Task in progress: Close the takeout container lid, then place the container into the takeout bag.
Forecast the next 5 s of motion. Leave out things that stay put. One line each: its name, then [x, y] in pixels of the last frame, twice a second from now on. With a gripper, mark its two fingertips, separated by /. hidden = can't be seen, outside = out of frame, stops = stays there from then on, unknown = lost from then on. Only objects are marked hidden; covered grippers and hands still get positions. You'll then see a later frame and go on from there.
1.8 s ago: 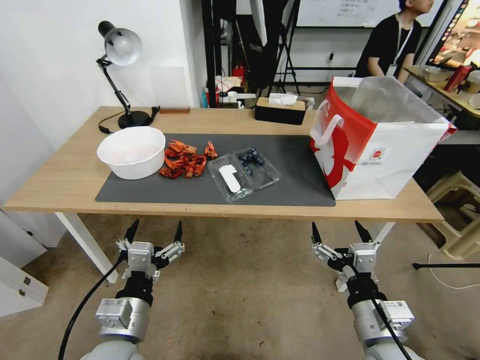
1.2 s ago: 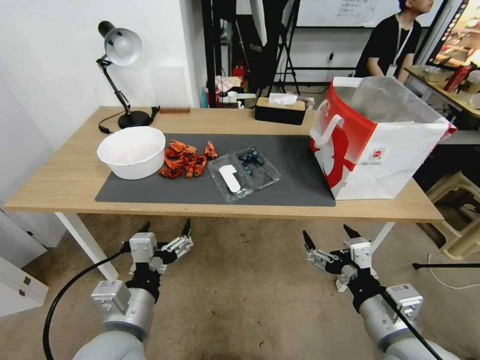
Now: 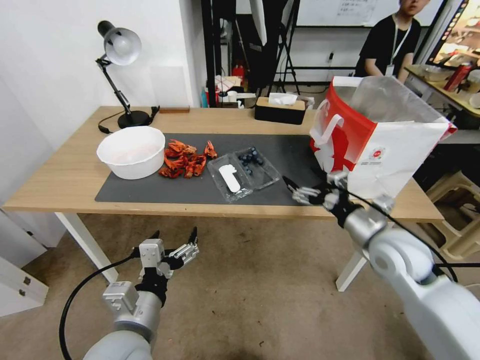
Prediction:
robot's left gripper: [161, 232]/[196, 229] [158, 235]/[194, 231] [159, 237]/[194, 234] [161, 241]/[196, 237] [163, 243]/[197, 240] [162, 244]/[197, 241] stops
robot's right gripper: [312, 169]/[285, 178] [299, 156]/[273, 167] [291, 150]/[267, 162] [289, 145]/[265, 159] [293, 151]/[270, 164] [294, 155]/[270, 167] [296, 159]/[272, 171] [298, 160]/[274, 172] [300, 163]/[277, 175] [302, 167]/[277, 178] [300, 172]/[275, 183]

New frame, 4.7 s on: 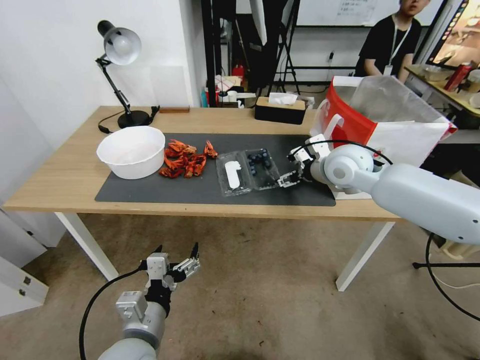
robot's left gripper: [164, 247]/[198, 244] [164, 247]/[198, 244] [164, 247]/[198, 244] [163, 245]/[197, 242] [157, 243]/[191, 238] [155, 236]/[190, 230] [175, 226]/[205, 217] [219, 204]/[237, 183] [244, 192]/[262, 169] [246, 194]/[265, 172] [244, 195]/[263, 175]
robot's right gripper: [301, 169]/[276, 181] [299, 173]/[274, 184] [298, 171]/[273, 182] [308, 148]/[281, 159] [306, 138]/[276, 148] [352, 168]/[318, 170] [371, 219]/[333, 218] [374, 232]/[335, 230] [371, 234]/[332, 232] stops

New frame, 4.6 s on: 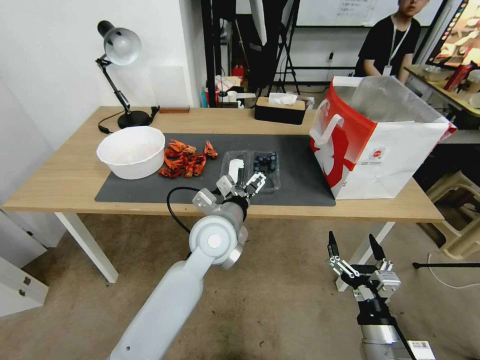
clear plastic takeout container: [250, 171] [250, 171] [250, 171] [251, 169] [260, 166] [265, 165] stops
robot's left gripper: [246, 194]/[265, 173] [243, 196]/[262, 175] [241, 194]/[259, 173] [241, 185]/[257, 164] [248, 174]/[265, 153] [261, 166]/[280, 148] [276, 174]/[296, 157] [273, 180]/[283, 173] [271, 180]/[271, 180] [266, 180]/[266, 180] [263, 182]/[263, 182]
robot's right gripper: [370, 235]/[331, 233] [370, 235]/[332, 232] [370, 236]/[332, 233] [368, 238]/[330, 235] [366, 238]/[328, 236] [366, 239]/[328, 237] [366, 241]/[327, 239] [366, 219]/[330, 220] [366, 168]/[343, 159] [320, 165]/[298, 154] [303, 174]/[280, 164]

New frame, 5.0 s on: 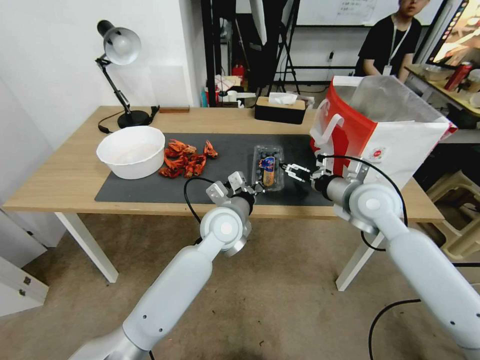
clear plastic takeout container: [268, 168] [267, 168] [266, 168] [263, 170] [267, 169] [265, 169] [266, 166] [268, 156] [301, 138] [334, 120] [367, 102]
robot's left gripper: [263, 182]/[263, 182] [262, 181]/[262, 181] [261, 179]/[261, 179] [262, 179]/[262, 179] [253, 177]/[253, 177] [208, 191]/[210, 190] [168, 206]/[189, 206] [159, 219]/[192, 219] [158, 226]/[191, 225] stops
robot's right gripper: [303, 174]/[280, 164] [288, 175]/[268, 164] [278, 178]/[260, 169] [272, 178]/[266, 174] [271, 174]/[271, 174] [270, 171]/[270, 171] [271, 168]/[271, 168] [273, 159]/[273, 159] [304, 86]/[304, 86] [401, 54]/[401, 54] [392, 90]/[386, 86]

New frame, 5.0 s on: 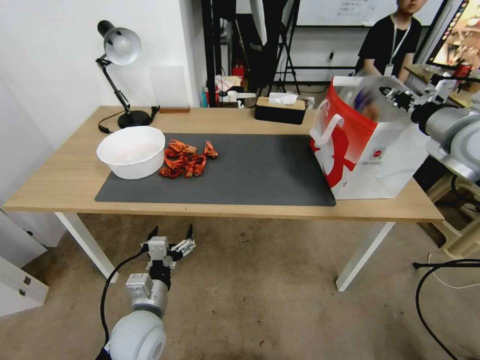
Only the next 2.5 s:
robot's right gripper: [392, 90]/[386, 86] [392, 92]/[372, 77] [362, 92]/[329, 94] [380, 152]/[343, 160] [382, 221]/[347, 219] [371, 227]/[338, 225]

